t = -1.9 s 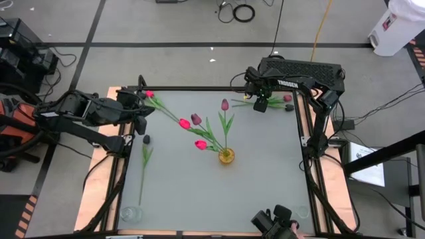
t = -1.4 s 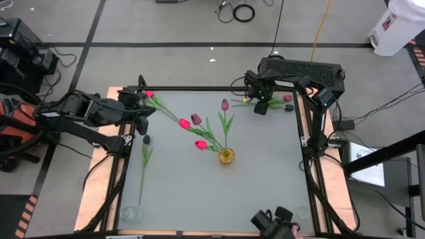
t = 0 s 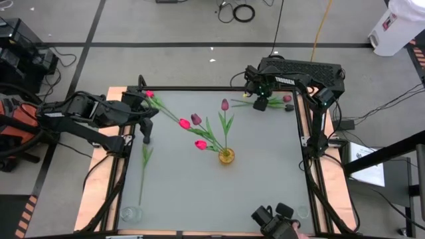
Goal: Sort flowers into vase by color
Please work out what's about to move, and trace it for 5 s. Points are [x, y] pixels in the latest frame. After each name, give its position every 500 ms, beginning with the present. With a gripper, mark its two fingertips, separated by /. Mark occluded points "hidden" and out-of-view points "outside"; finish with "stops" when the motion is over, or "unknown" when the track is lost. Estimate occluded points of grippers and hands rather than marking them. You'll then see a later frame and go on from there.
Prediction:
mauve tulip: [265, 102] [265, 102] [265, 102] [265, 103] [266, 103] [268, 101] [268, 100] [266, 100] [264, 102] [254, 102] [235, 101]
robot's left gripper: [158, 111]/[159, 111] [158, 111]/[159, 111] [158, 111]/[159, 111] [158, 111]/[159, 111] [158, 111]/[159, 111] [158, 111]/[159, 111] [158, 111]/[159, 111] [158, 111]/[158, 111] [159, 111]/[159, 111] [164, 104]/[166, 108] [167, 100]/[169, 105]
robot's right gripper: [264, 103]/[267, 97] [264, 102]/[266, 96] [262, 103]/[264, 97] [266, 106]/[268, 101] [266, 104]/[267, 101] [268, 104]/[268, 103] [268, 104]/[268, 104] [268, 98]/[268, 98] [267, 99]/[267, 99] [255, 109]/[255, 109] [230, 100]/[230, 100]

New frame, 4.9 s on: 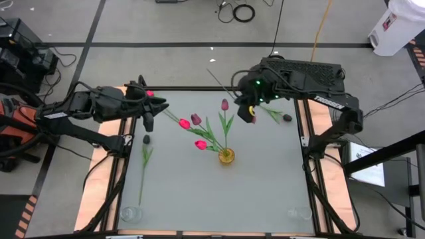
mauve tulip: [235, 99] [235, 108] [235, 118] [233, 121] [230, 120] [228, 120] [227, 121] [226, 121] [225, 121] [224, 120] [223, 113]
robot's left gripper: [166, 101]/[169, 105] [167, 100]/[169, 104] [174, 96]/[176, 101] [187, 105]/[188, 110] [192, 103]/[193, 108] [193, 104]/[193, 109] [193, 107]/[193, 112] [193, 109]/[193, 110] [193, 110]/[193, 110] [194, 110]/[194, 111] [193, 104]/[193, 104]
robot's right gripper: [235, 102]/[235, 102] [221, 98]/[221, 98] [231, 115]/[231, 115] [234, 124]/[234, 124] [231, 120]/[231, 120] [230, 123]/[230, 123] [230, 125]/[230, 125] [230, 125]/[230, 125] [228, 125]/[228, 125] [225, 123]/[225, 119] [222, 117]/[225, 106]

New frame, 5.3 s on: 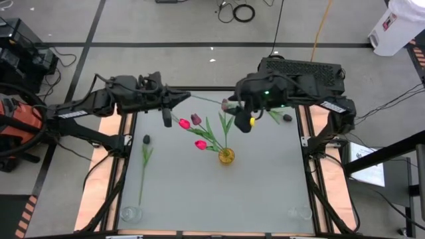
mauve tulip: [222, 104] [214, 79] [215, 77] [216, 76] [217, 80] [216, 77] [215, 75] [224, 73] [240, 76] [244, 77] [246, 79]
robot's left gripper: [190, 94]/[190, 94] [179, 76]/[179, 76] [177, 73]/[177, 73] [177, 74]/[177, 74] [178, 75]/[178, 76] [177, 73]/[177, 73] [177, 72]/[177, 73] [185, 72]/[185, 72] [199, 74]/[199, 74] [204, 76]/[204, 76] [205, 77]/[205, 77]
robot's right gripper: [225, 111]/[229, 100] [223, 99]/[228, 91] [228, 81]/[235, 77] [235, 92]/[243, 86] [269, 90]/[275, 85] [259, 95]/[259, 92] [258, 88]/[254, 88] [258, 86]/[252, 87] [260, 85]/[253, 86] [260, 83]/[254, 84] [262, 76]/[256, 78]

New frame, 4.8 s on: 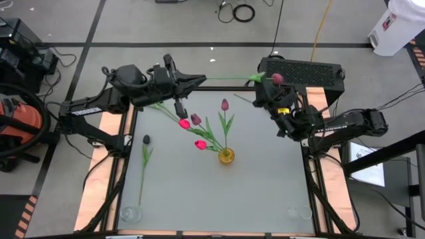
mauve tulip: [246, 78] [247, 80] [250, 80] [255, 80] [263, 80] [272, 81] [265, 88] [255, 97] [246, 105] [239, 113] [232, 121]
robot's left gripper: [205, 77]/[205, 77] [205, 78]/[205, 78] [206, 79]/[206, 80] [206, 82]/[207, 86] [194, 85]/[197, 92] [164, 85]/[167, 91] [159, 90]/[162, 96] [157, 91]/[161, 97] stops
robot's right gripper: [261, 78]/[255, 79] [261, 76]/[256, 78] [259, 76]/[259, 76] [260, 76]/[260, 76] [271, 72]/[271, 72] [277, 76]/[277, 76] [280, 75]/[280, 75] [252, 89]/[252, 89] [244, 105]/[244, 105] [233, 120]/[233, 120] [227, 122]/[227, 122]

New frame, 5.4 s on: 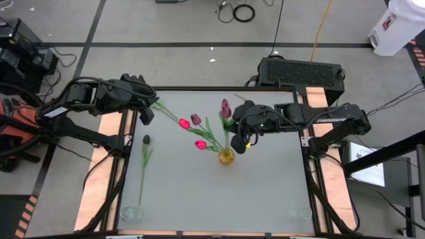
mauve tulip: [227, 127] [227, 127] [227, 127] [225, 129] [222, 133] [221, 136] [222, 137] stops
robot's right gripper: [225, 127]/[225, 127] [225, 127]/[225, 127] [225, 126]/[225, 126] [225, 127]/[225, 127] [222, 131]/[222, 131] [221, 134]/[221, 134] [221, 137]/[221, 136] [219, 140]/[221, 134] [220, 134]/[223, 126] [229, 120]/[232, 113] [238, 111]/[240, 103]

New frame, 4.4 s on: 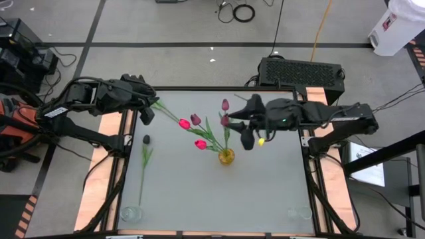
robot's left gripper: [156, 93]/[159, 98] [148, 90]/[153, 92] [156, 95]/[162, 95] [152, 89]/[157, 88] [162, 96]/[167, 96] [161, 100]/[166, 98] [162, 106]/[166, 105] [164, 109]/[169, 107] [163, 108]/[167, 106] [161, 105]/[165, 102] [160, 106]/[164, 104]
robot's right gripper: [226, 124]/[229, 116] [238, 110]/[241, 103] [238, 112]/[240, 104] [239, 114]/[241, 105] [240, 116]/[242, 107] [240, 118]/[242, 109] [241, 110]/[243, 102] stops

